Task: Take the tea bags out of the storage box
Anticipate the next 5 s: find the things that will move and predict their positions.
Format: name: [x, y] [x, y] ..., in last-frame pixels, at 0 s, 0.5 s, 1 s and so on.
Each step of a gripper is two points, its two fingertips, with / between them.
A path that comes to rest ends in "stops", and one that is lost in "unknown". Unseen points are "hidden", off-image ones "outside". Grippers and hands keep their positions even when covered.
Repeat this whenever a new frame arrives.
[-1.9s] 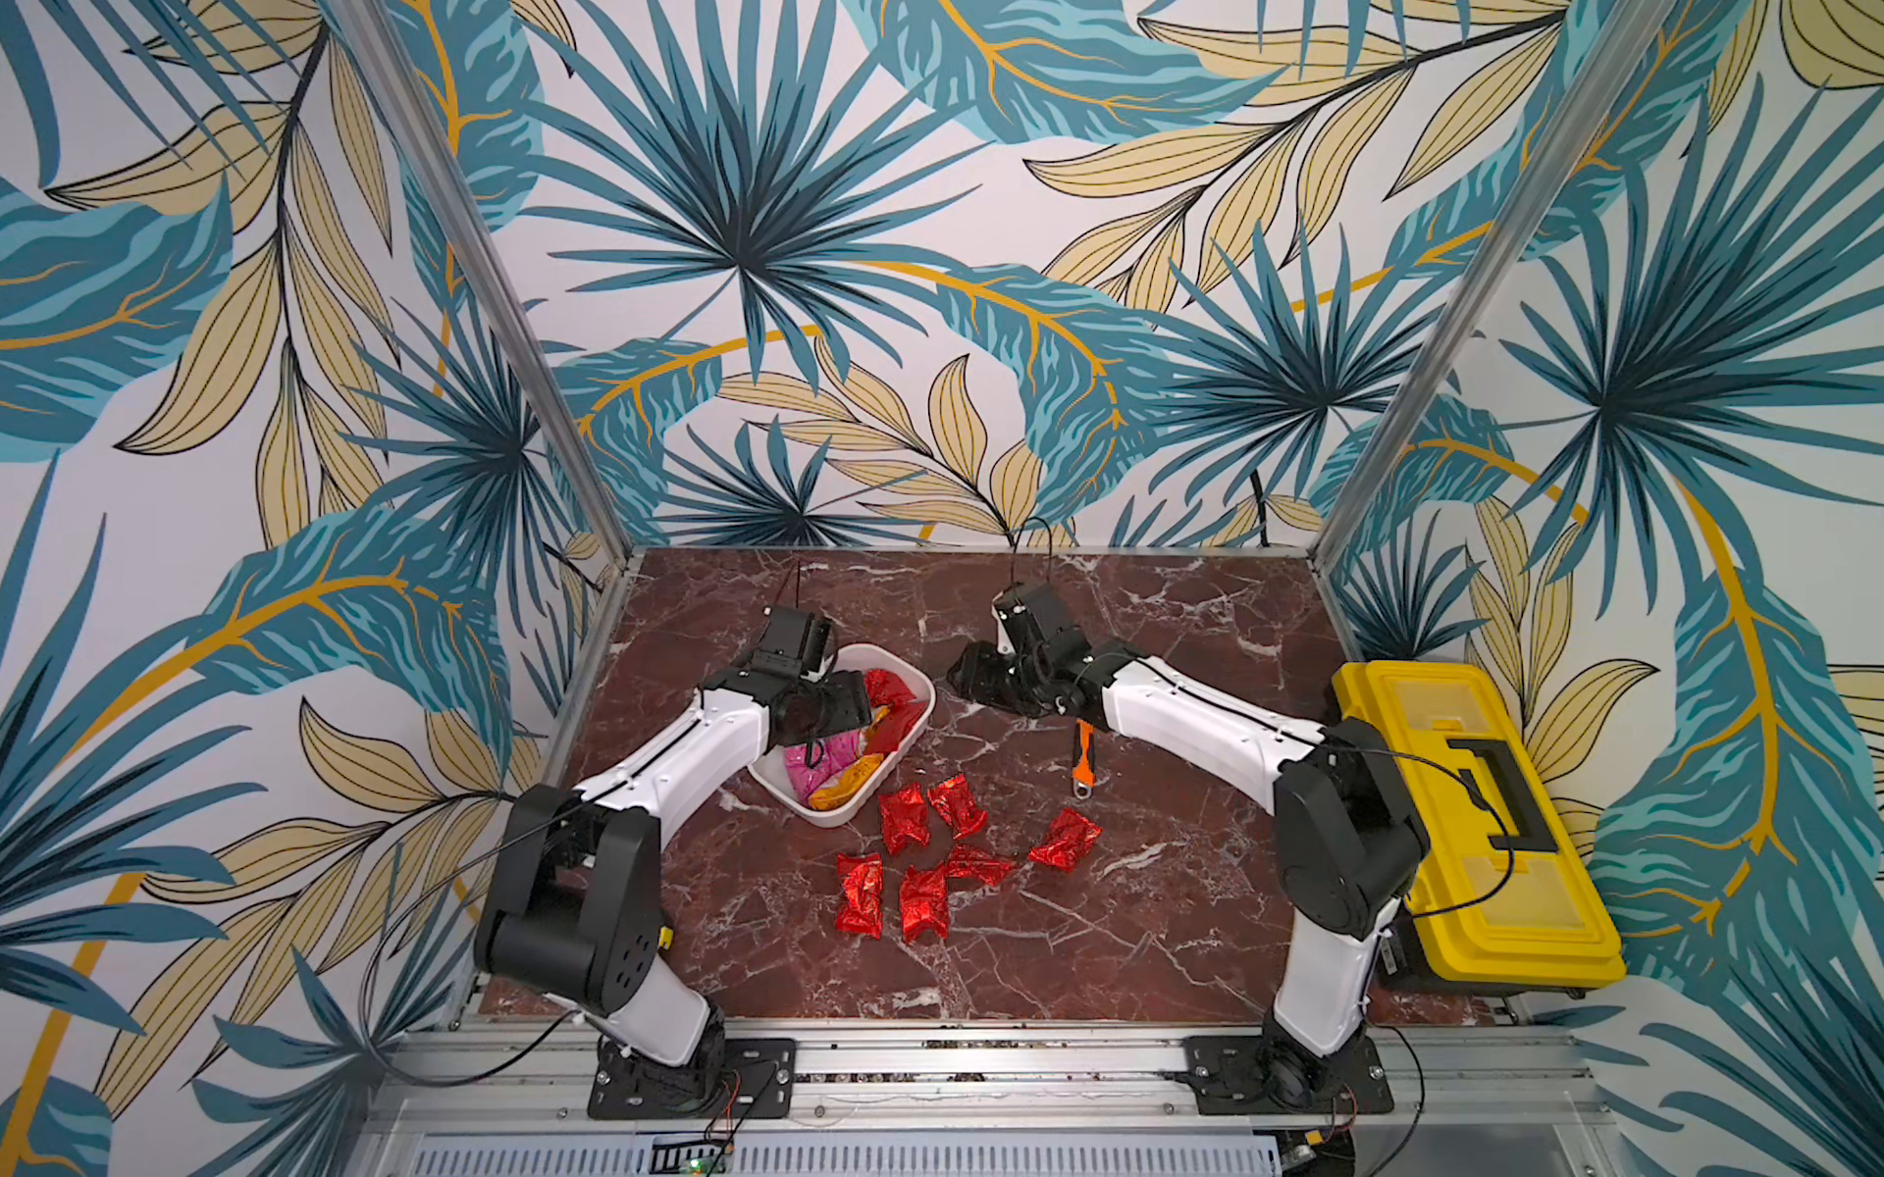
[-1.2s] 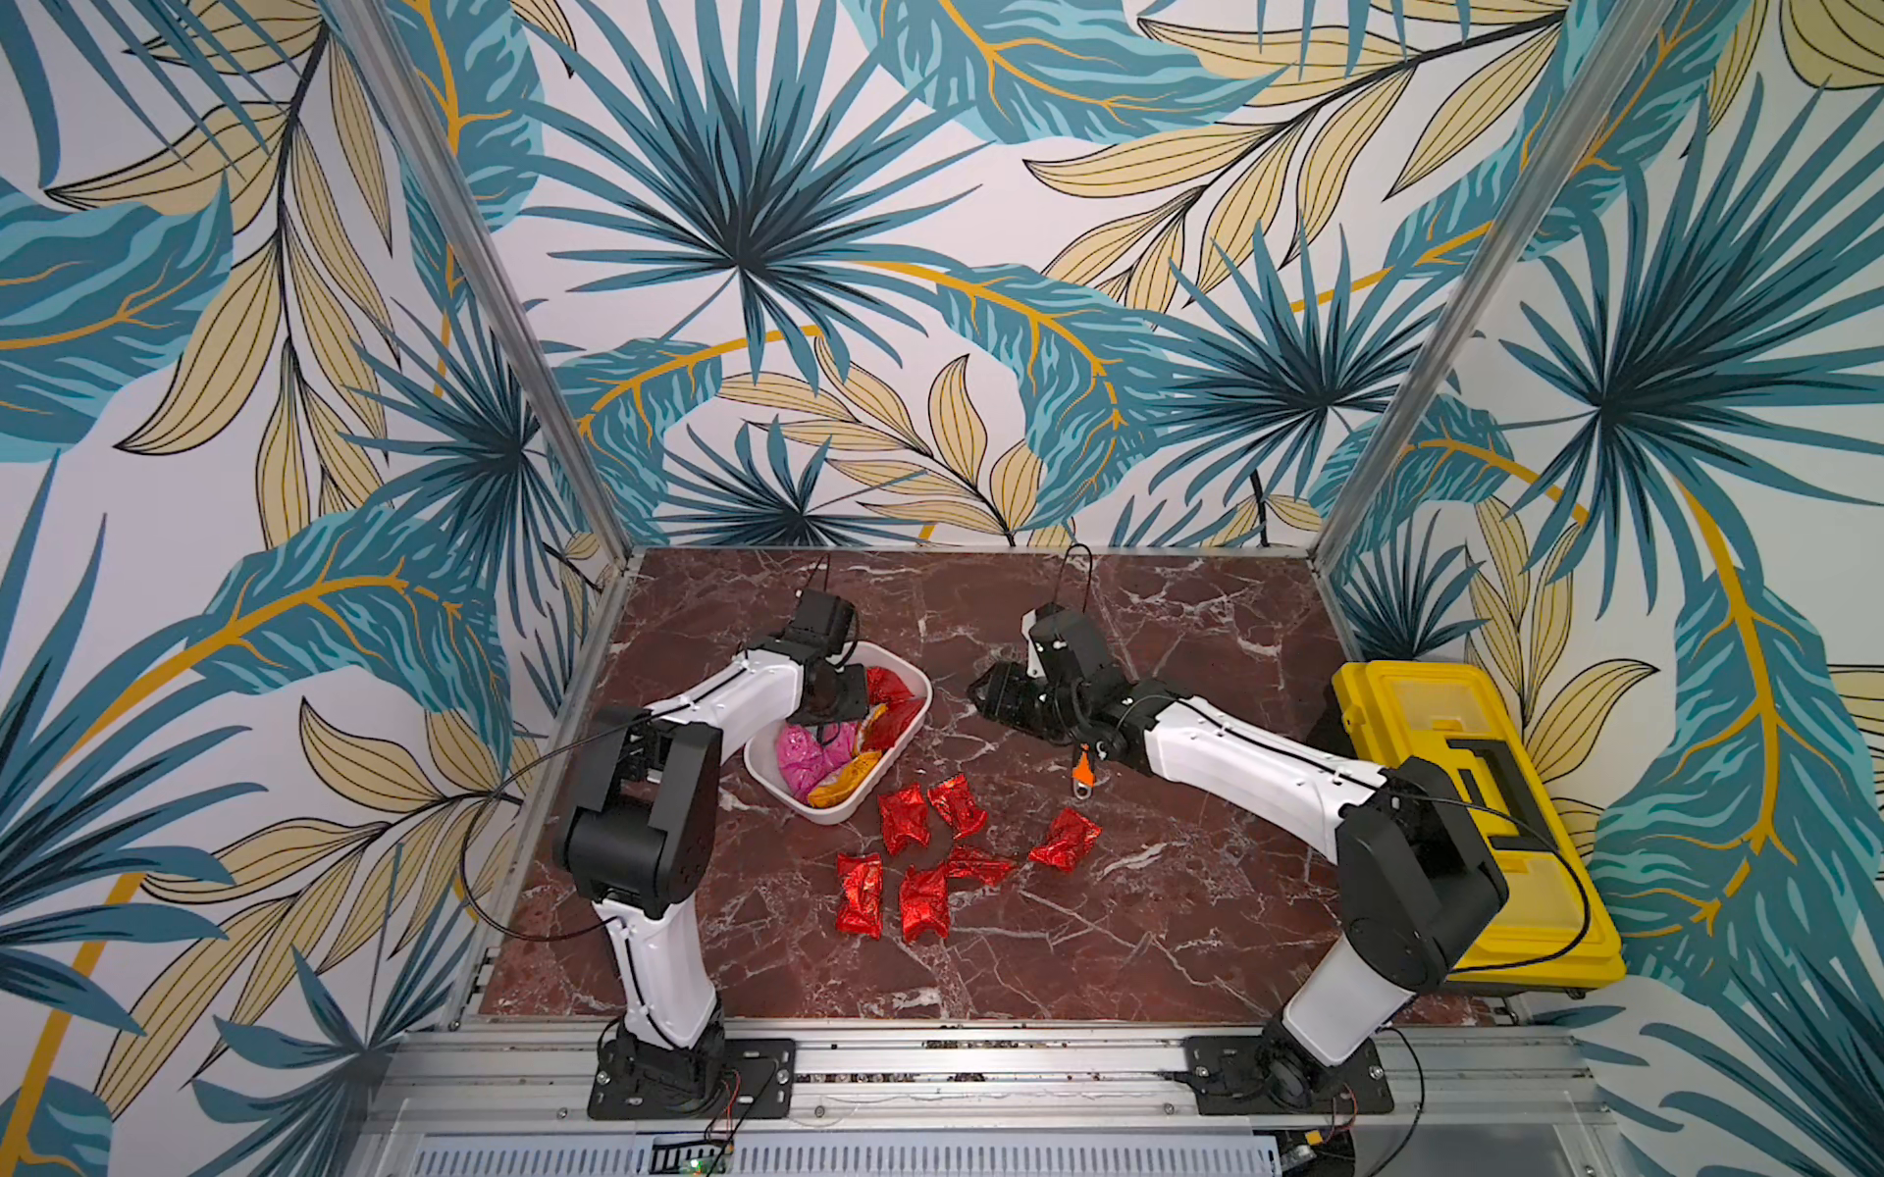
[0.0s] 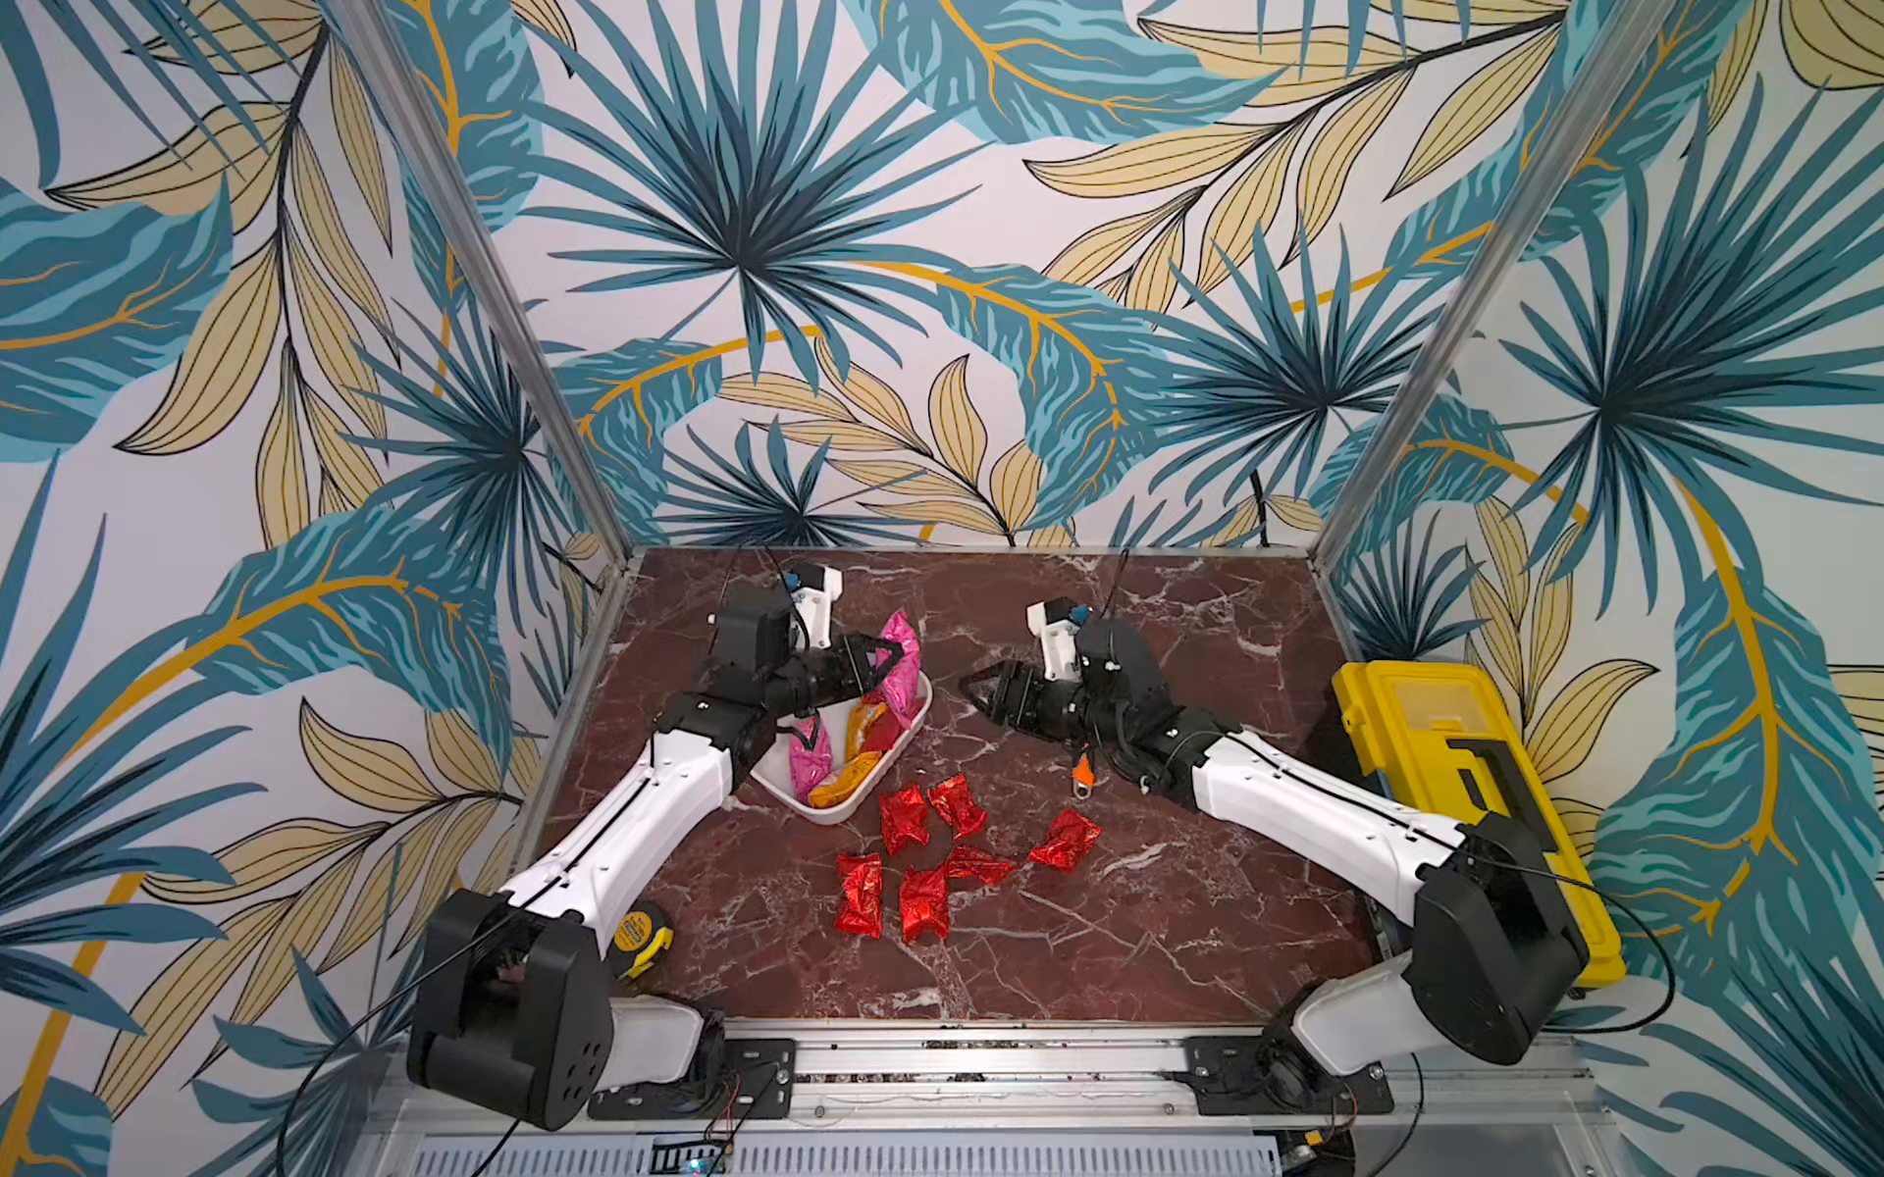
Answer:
pink tea bag: [898, 665] [914, 657] [936, 664] [980, 731] [1015, 777] [1031, 786] stops
pink tea bag: [810, 759] [810, 759] [810, 759] [810, 759] [810, 759] [807, 763] [805, 766] [812, 737] [871, 687] [919, 678] [940, 687]
robot's left gripper: [892, 651]/[899, 648] [925, 640]/[929, 637] [919, 646]/[933, 637] [835, 718]/[873, 696] [797, 761]/[839, 740] [784, 767]/[832, 750] [795, 765]/[812, 759] [794, 734]/[800, 732] [882, 677]/[884, 677] [925, 683]/[926, 683] [920, 695]/[935, 690]
robot's right gripper: [960, 685]/[989, 695] [931, 664]/[947, 671] [934, 663]/[938, 665] [1000, 744]/[1003, 745] [1008, 783]/[1029, 789] [1038, 732]/[1075, 744] [1045, 735]/[1082, 747] [1041, 727]/[1076, 738] [974, 692]/[1003, 700] [936, 677]/[955, 683] [935, 672]/[939, 674]

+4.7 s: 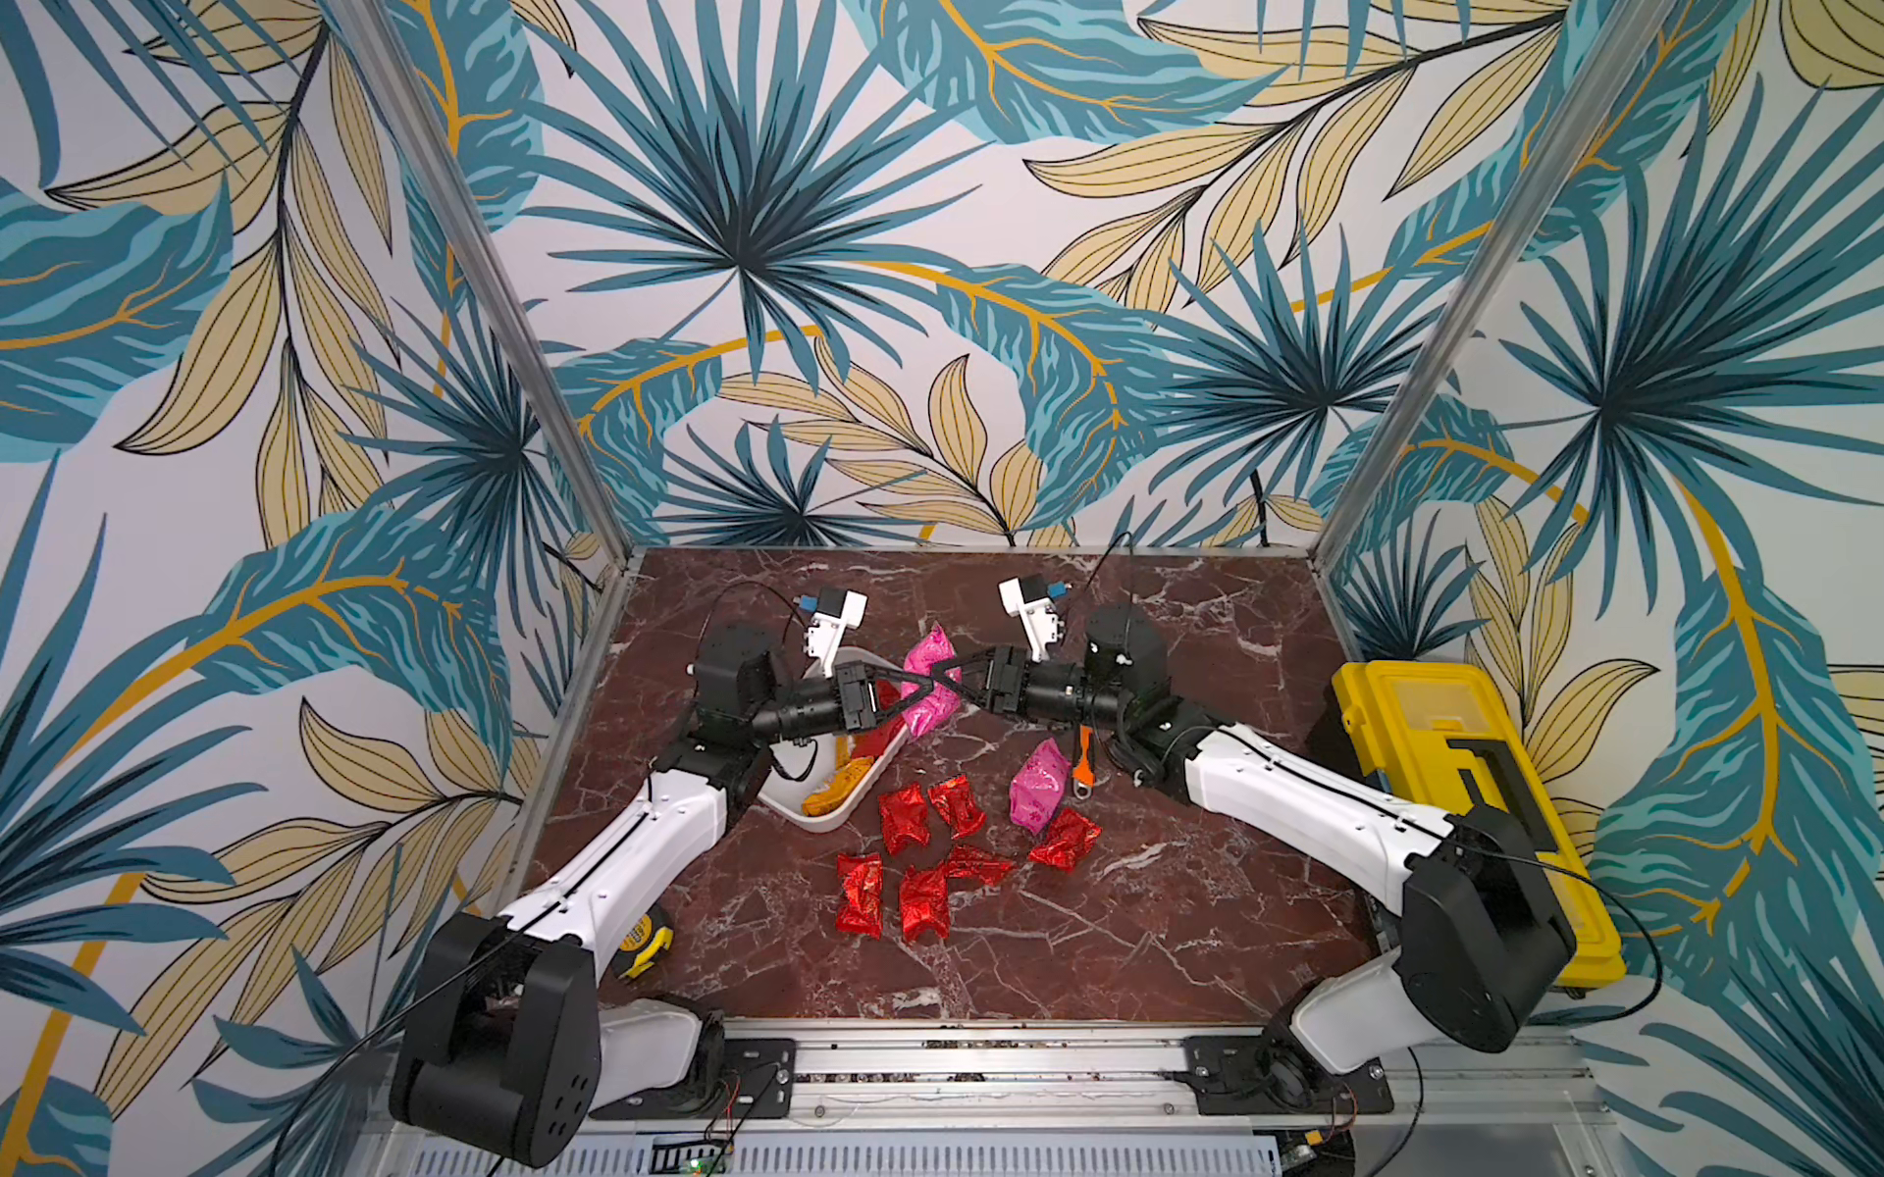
pink tea bag: [927, 683] [949, 690] [973, 713] [989, 739] stops
red tea bag: [871, 694] [871, 694] [871, 694] [871, 694] [871, 694] [871, 694] [871, 691] [871, 669] [900, 655] [924, 674] [941, 692]
robot's left gripper: [930, 686]/[932, 686] [903, 699]/[930, 690] [821, 719]/[867, 698] [819, 739]/[858, 721] [833, 714]/[871, 696] [842, 697]/[882, 674] [859, 692]/[875, 682] [859, 659]/[869, 653] [886, 646]/[895, 643] [930, 676]/[937, 675] [937, 685]/[946, 685]
robot's right gripper: [933, 671]/[944, 675] [946, 673]/[948, 674] [985, 699]/[987, 700] [987, 720]/[1010, 723] [999, 688]/[1035, 694] [1004, 703]/[1039, 710] [1003, 704]/[1038, 711] [1009, 691]/[1044, 698] [986, 687]/[1018, 694] [953, 696]/[976, 699] [953, 700]/[958, 702]

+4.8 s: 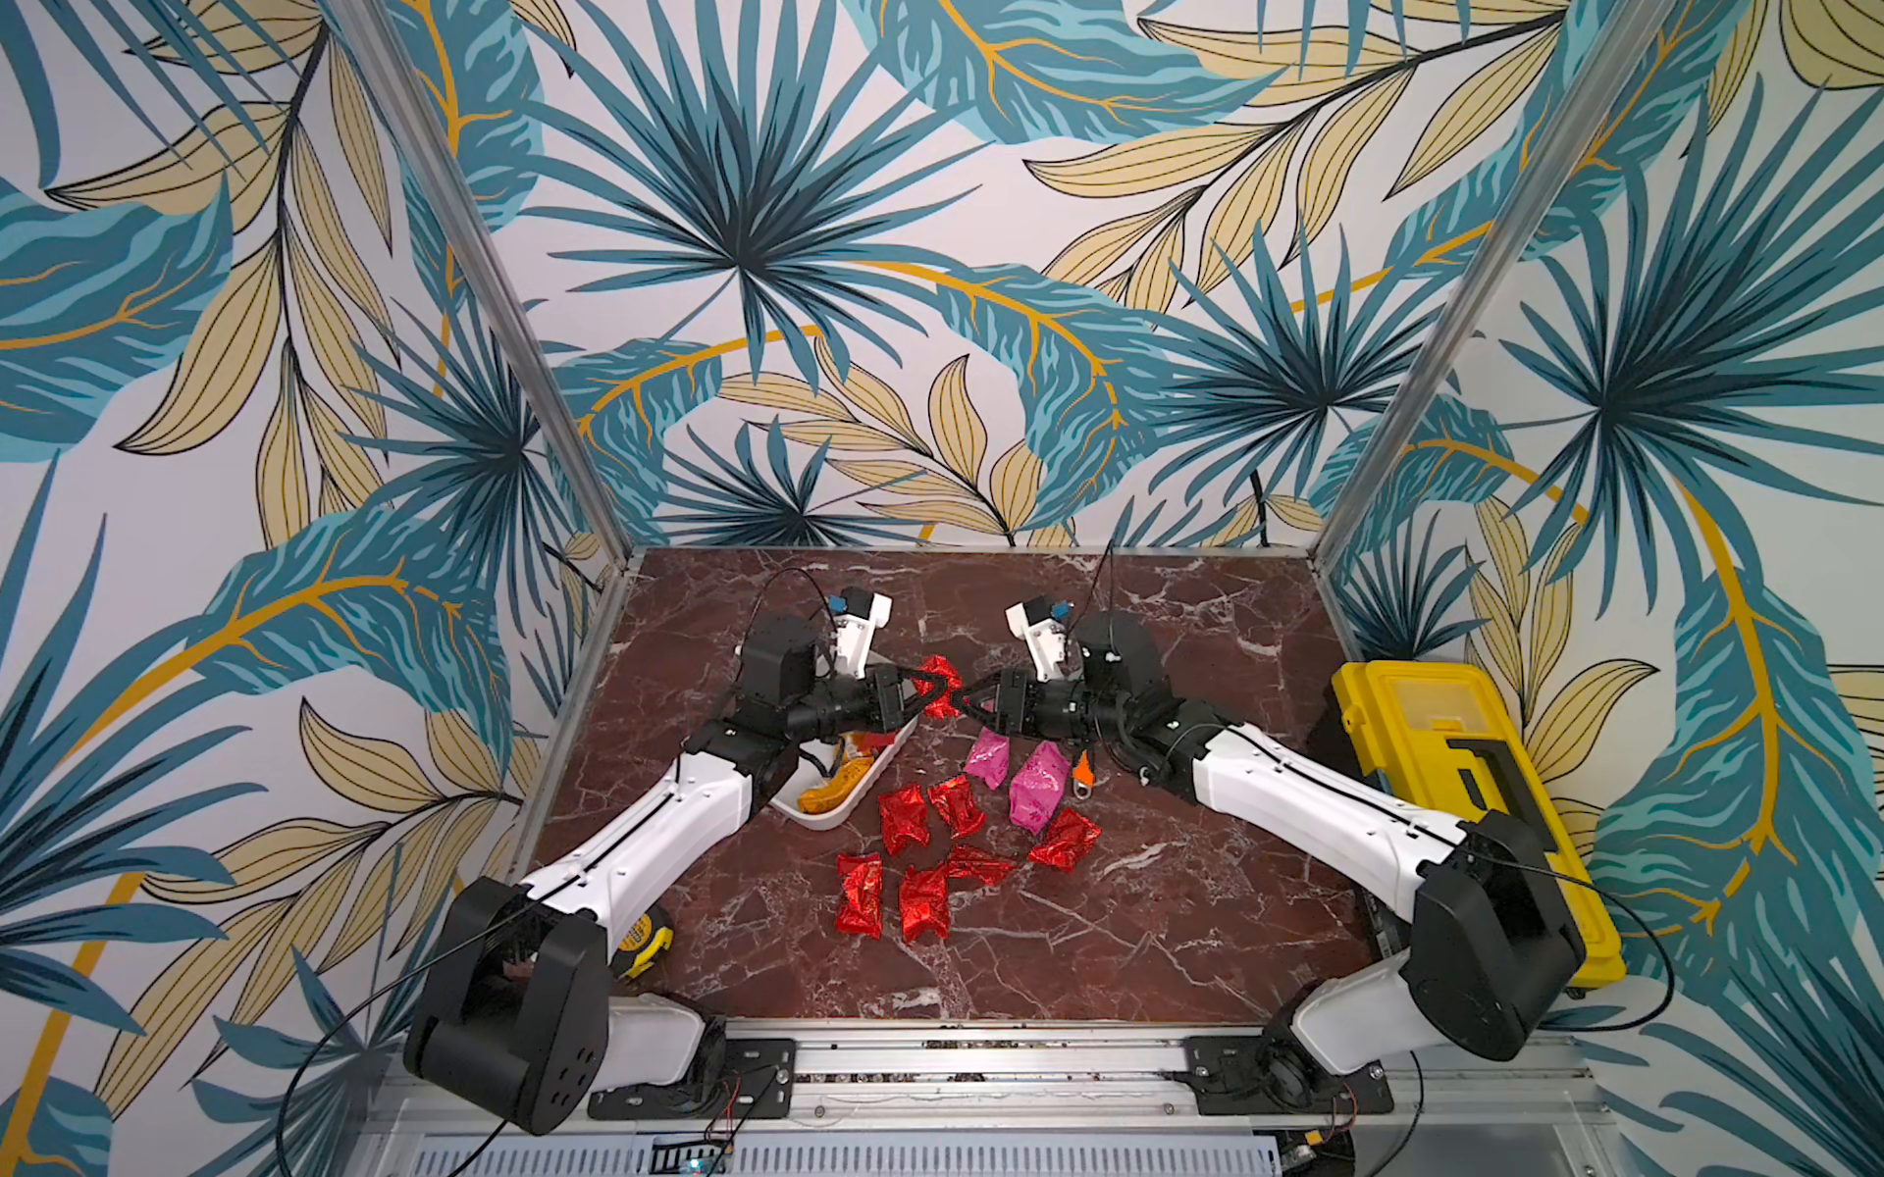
red tea bag: [936, 689] [947, 697] [1072, 762] [1131, 825] stops
red tea bag: [883, 730] [883, 730] [883, 730] [883, 730] [883, 730] [883, 730] [883, 730] [883, 730] [885, 697] [925, 671] [977, 677]
robot's left gripper: [939, 683]/[945, 683] [923, 683]/[953, 684] [841, 702]/[888, 687] [820, 749]/[870, 731] [826, 754]/[880, 742] [845, 746]/[896, 739] [856, 738]/[908, 735] [869, 736]/[892, 736] [873, 723]/[878, 722] [908, 688]/[912, 688] [958, 706]/[962, 708]
robot's right gripper: [952, 699]/[968, 702] [960, 704]/[961, 705] [1109, 791]/[1111, 793] [1142, 832]/[1144, 833] [1132, 793]/[1176, 813] [1121, 779]/[1164, 798] [1118, 781]/[1161, 800] [1118, 782]/[1161, 800] [1117, 781]/[1161, 800] [1045, 733]/[1081, 752] [995, 677]/[1022, 698]

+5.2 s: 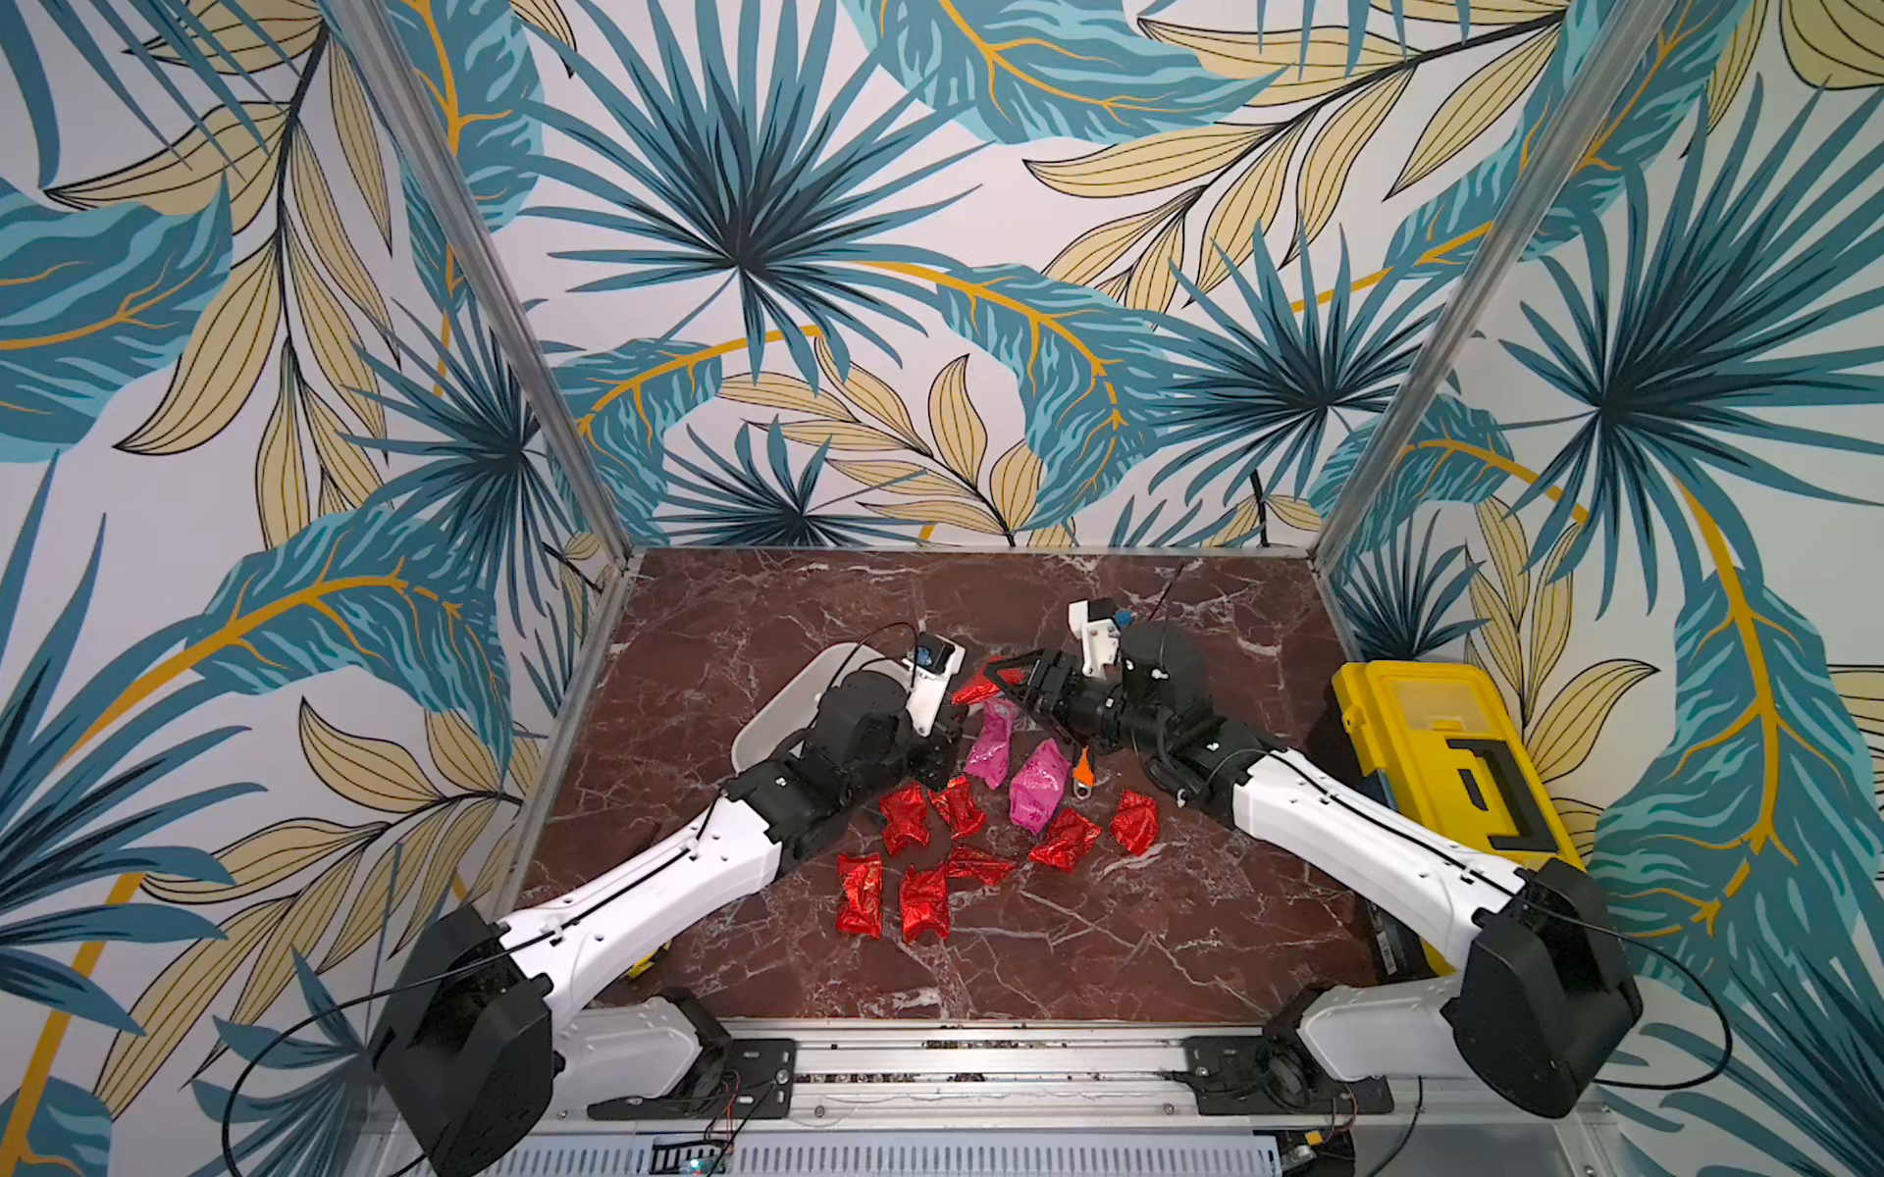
red tea bag: [992, 680] [974, 689] [1004, 707] [965, 721] [931, 730] stops
orange tea bag: hidden hidden hidden [854, 733] [854, 733] [854, 733] [855, 727] [861, 695] [891, 680] [954, 724] [995, 706]
robot's left gripper: [962, 709]/[966, 711] [939, 702]/[984, 729] [845, 705]/[912, 710] [789, 762]/[847, 734] [802, 763]/[852, 749] [822, 746]/[856, 739] [841, 730]/[850, 729] [829, 692]/[831, 692] [895, 690]/[897, 690] [944, 722]/[946, 723] [903, 700]/[950, 711]
robot's right gripper: [987, 670]/[1009, 689] [984, 669]/[985, 670] [1040, 683]/[1042, 683] [951, 705]/[953, 705] [929, 709]/[933, 709] [950, 691]/[977, 687] [981, 698]/[1009, 697] [998, 695]/[1025, 695] [976, 686]/[1005, 692] [960, 693]/[975, 696] [1006, 682]/[1011, 683]

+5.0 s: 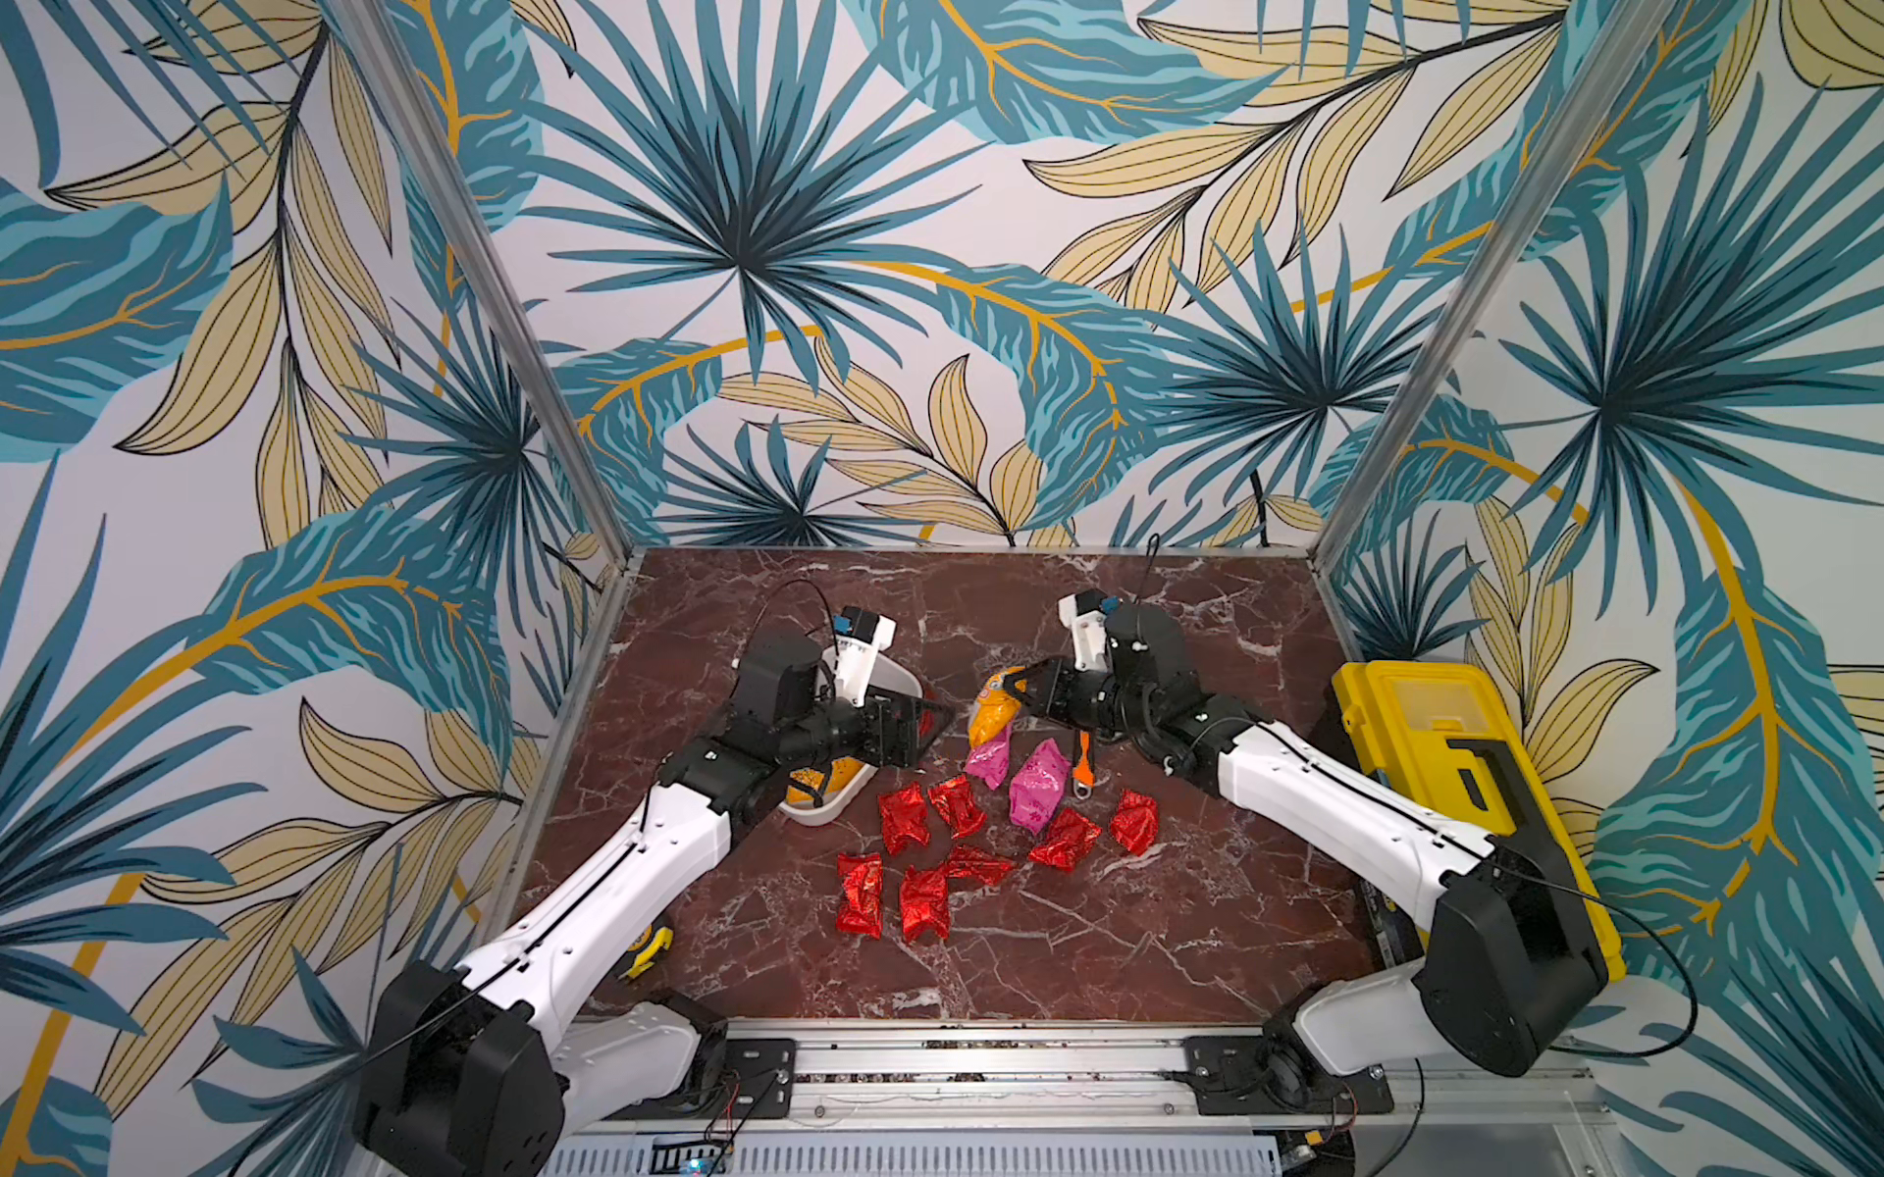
red tea bag: hidden [883, 724] [883, 724] [883, 724] [885, 719] [888, 666] [934, 679] [969, 718] [998, 758] [1025, 801] [1047, 848]
orange tea bag: [995, 706] [1029, 711] [1034, 724] stops
robot's left gripper: [903, 700]/[950, 711] [801, 725]/[855, 714] [823, 752]/[868, 741] [851, 726]/[879, 716] [870, 719]/[872, 718] [865, 666]/[866, 666] [920, 674]/[921, 674] [932, 691]/[933, 691] [908, 695]/[943, 687] [827, 729]/[873, 713] [796, 766]/[851, 759]
robot's right gripper: [1006, 682]/[1011, 683] [1052, 688]/[1056, 689] [1042, 688]/[1075, 696] [1057, 694]/[1093, 705] [1057, 699]/[1091, 711] [1045, 695]/[1077, 707] [963, 691]/[992, 701] [954, 685]/[964, 690] [968, 694]/[973, 696] [1054, 853]/[1059, 853] [1054, 913]/[1066, 914]

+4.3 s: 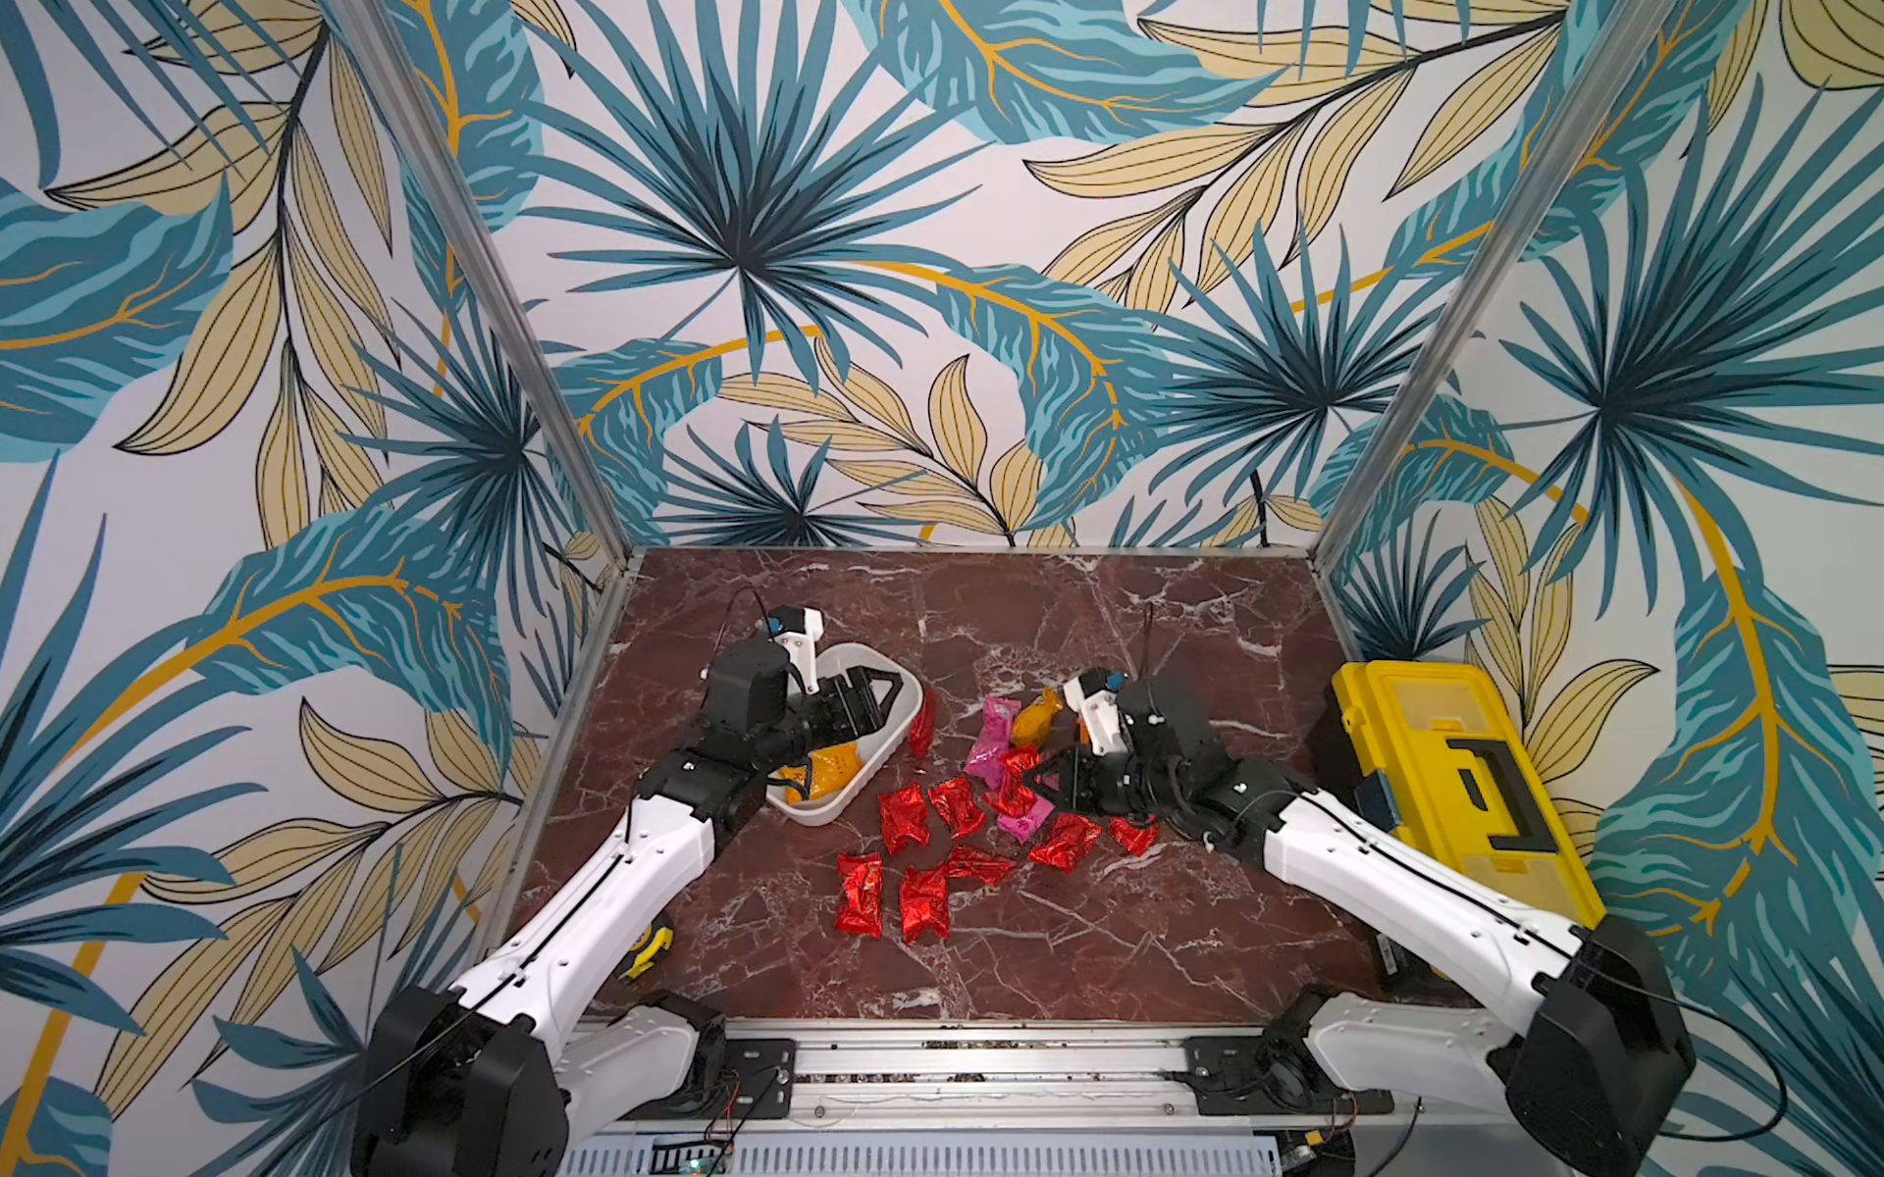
red tea bag: [1016, 783] [1038, 829] [1061, 876] [1074, 903] [1074, 903] [1074, 903] [1074, 903] [1074, 903] [1074, 903] hidden hidden
orange tea bag: [818, 774] [818, 774] [818, 774] [816, 776] [815, 779] [825, 733] [917, 730] [948, 728] [946, 727] [971, 810] [1004, 915]
robot's left gripper: [856, 694]/[898, 679] [804, 757]/[856, 746] [787, 765]/[843, 762] [804, 741]/[856, 749] [827, 765]/[838, 767] [830, 711]/[834, 711] [930, 702]/[932, 701] [954, 694]/[956, 693] [946, 701]/[953, 694] [882, 710]/[915, 683] [752, 728]/[804, 694]
robot's right gripper: [1025, 779]/[1030, 779] [1060, 911]/[1065, 911] [1057, 892]/[1087, 892] [1068, 866]/[1103, 866] [1070, 865]/[1105, 864] [1065, 849]/[1102, 848] [975, 795]/[1007, 795] [943, 745]/[974, 748] [940, 735]/[957, 736] [962, 768]/[967, 768] [1003, 926]/[1008, 926]

